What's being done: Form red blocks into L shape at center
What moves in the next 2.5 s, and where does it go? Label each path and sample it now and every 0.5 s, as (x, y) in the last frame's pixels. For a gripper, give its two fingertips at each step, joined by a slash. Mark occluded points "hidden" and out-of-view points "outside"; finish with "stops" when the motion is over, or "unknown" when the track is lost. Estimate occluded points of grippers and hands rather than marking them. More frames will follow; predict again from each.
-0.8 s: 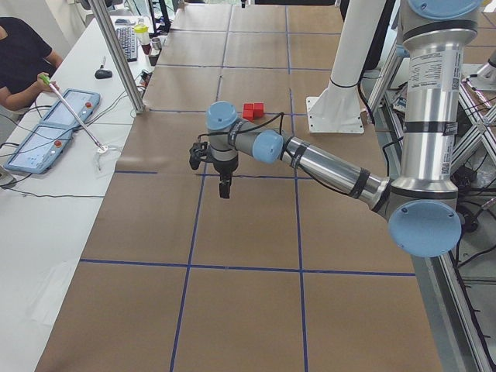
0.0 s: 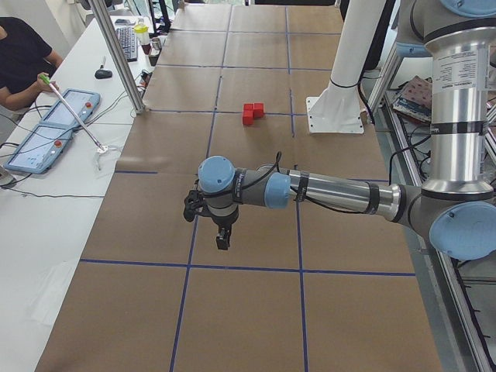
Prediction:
robot's left gripper: (226, 245)/(231, 219) (227, 245)/(232, 219) (228, 251)/(232, 225) (232, 253)/(235, 227) stops

